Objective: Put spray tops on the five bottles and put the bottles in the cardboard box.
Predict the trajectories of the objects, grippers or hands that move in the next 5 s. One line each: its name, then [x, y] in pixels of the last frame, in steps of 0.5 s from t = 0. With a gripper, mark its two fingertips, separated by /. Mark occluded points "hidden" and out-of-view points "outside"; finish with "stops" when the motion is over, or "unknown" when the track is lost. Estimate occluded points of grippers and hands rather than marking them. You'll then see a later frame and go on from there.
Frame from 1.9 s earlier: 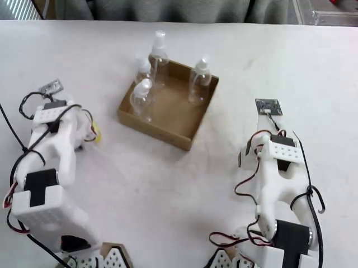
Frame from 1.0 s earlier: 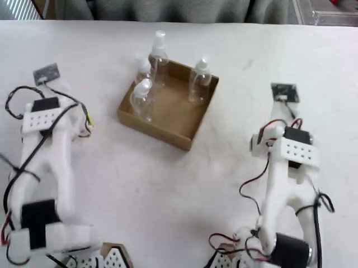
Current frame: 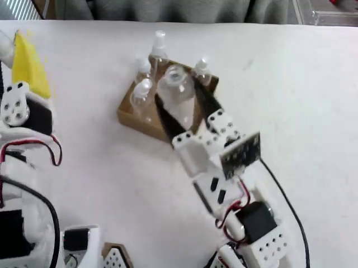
clear plastic bottle: [178, 95] [154, 132] [148, 145] [148, 146] [148, 146] [151, 147] [155, 148] [157, 146] [170, 125] [163, 92] [154, 96]
white spray top: [11, 55] [38, 27] [83, 30] [111, 52] [122, 67] [138, 98] [145, 123] [151, 125] [167, 102] [157, 61] [147, 64]
left gripper: [1, 42]/[17, 31] [14, 21]/[48, 11] [58, 20]/[93, 12] [93, 39]/[124, 32] [108, 57]/[136, 53] [127, 90]/[153, 91] [134, 113]/[163, 118] [113, 125]/[147, 137] [94, 145]/[129, 156] [121, 161]/[130, 164] [141, 156]/[145, 159]
right gripper: [156, 93]/[192, 75] [134, 136]/[163, 111] [129, 151]/[154, 125] [129, 153]/[154, 128] [129, 153]/[154, 128] [131, 155]/[158, 129] [135, 157]/[162, 129] [139, 154]/[166, 123] [151, 124]/[181, 103] [139, 88]/[174, 72] [130, 93]/[165, 76]

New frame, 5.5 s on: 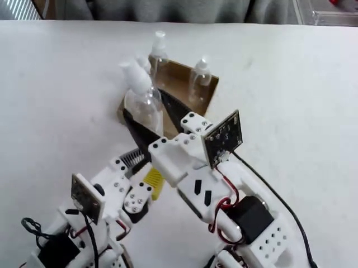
clear plastic bottle: [145, 109] [152, 115] [168, 107] [189, 92] [191, 91] [192, 99] [192, 106] [189, 109] [188, 106] [188, 107] [190, 108]
white spray top: [138, 78] [154, 93] [173, 86] [193, 66] [193, 66] [191, 75] [190, 83] [185, 88] [184, 86] [184, 88] [188, 88]
left gripper: [158, 147]/[162, 151] [157, 143]/[162, 147] [122, 141]/[127, 144] [64, 141]/[68, 141] [48, 141]/[52, 140] stops
right gripper: [124, 108]/[158, 89] [132, 113]/[168, 93] [150, 104]/[183, 88] [174, 85]/[203, 77] [177, 85]/[204, 80] [178, 93]/[204, 87] [178, 101]/[204, 94] [174, 104]/[201, 97] [173, 99]/[200, 93] [173, 102]/[200, 96] [176, 102]/[202, 96]

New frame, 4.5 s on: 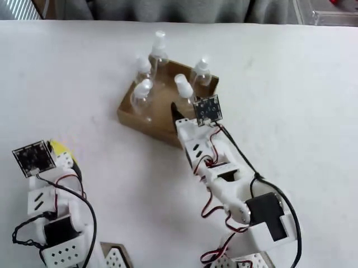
white spray top: [184, 88] [188, 88] [191, 89] stops
left gripper: [48, 141]/[52, 140] [48, 141]/[52, 140] [48, 141]/[52, 140] [48, 141]/[52, 140] [48, 141]/[52, 140] [48, 141]/[53, 140] [52, 141]/[57, 140] [56, 141]/[62, 141] [70, 156]/[75, 156] [84, 170]/[88, 171] [92, 179]/[96, 181]
right gripper: [173, 102]/[200, 96] [176, 102]/[202, 96] [178, 102]/[207, 95] [177, 102]/[217, 94] [177, 97]/[217, 90] [179, 91]/[218, 85] [201, 96]/[223, 92] [222, 101]/[229, 99] [222, 130]/[229, 129] [222, 159]/[229, 159] [222, 179]/[229, 179]

